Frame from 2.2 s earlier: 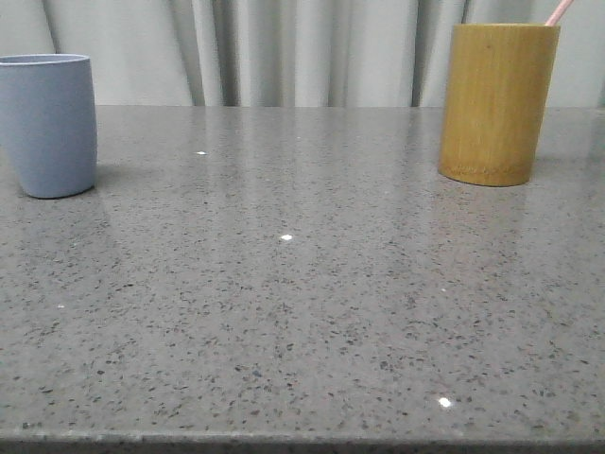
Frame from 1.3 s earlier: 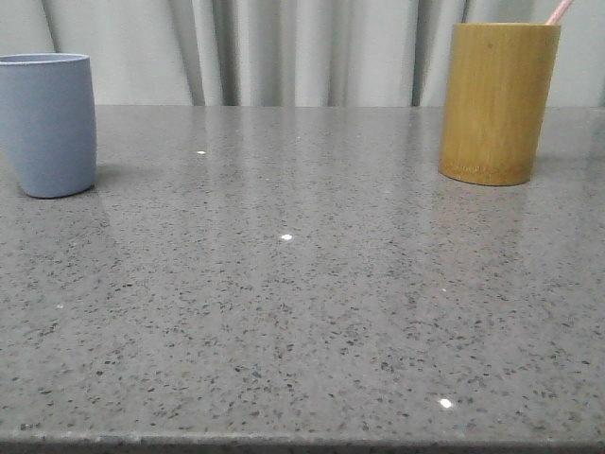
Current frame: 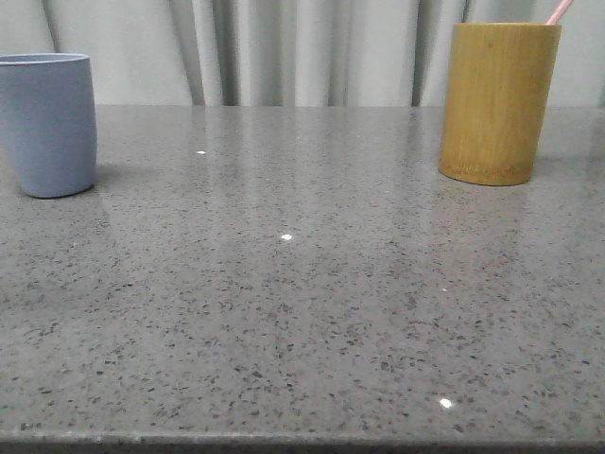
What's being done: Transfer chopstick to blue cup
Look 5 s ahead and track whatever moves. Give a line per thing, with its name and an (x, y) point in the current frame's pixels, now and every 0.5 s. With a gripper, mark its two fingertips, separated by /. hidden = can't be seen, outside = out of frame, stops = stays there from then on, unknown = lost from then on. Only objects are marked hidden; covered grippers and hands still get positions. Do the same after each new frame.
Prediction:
blue cup: (47, 125) (47, 125) (47, 125) (49, 124) (51, 122) (65, 104) (138, 45) (233, 76) (264, 115) (266, 119) (266, 120)
black gripper: outside outside outside outside outside (2, 87)/(15, 81) outside (187, 43)/(204, 34) (225, 88)/(242, 81) (230, 90)/(249, 83) outside

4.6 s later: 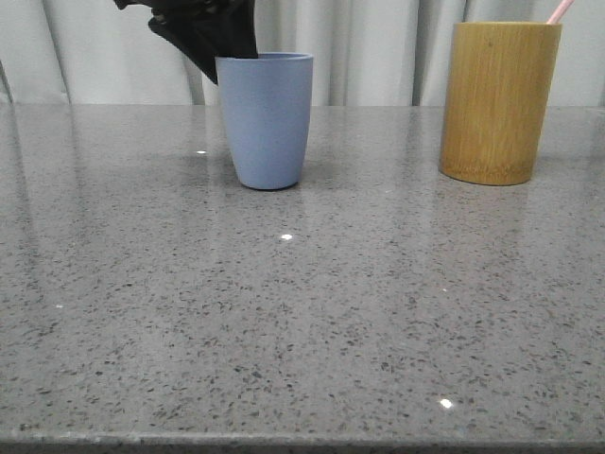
pink chopstick: (546, 29) (546, 29) (546, 29) (546, 29) (546, 29) (546, 29) (546, 29) (546, 29) (546, 29) (549, 28) (526, 16)

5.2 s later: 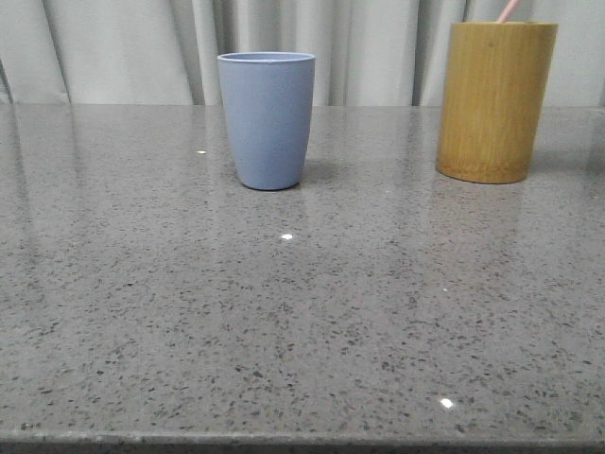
pink chopstick: (509, 9) hidden hidden (287, 27) (296, 44) (293, 50) stops

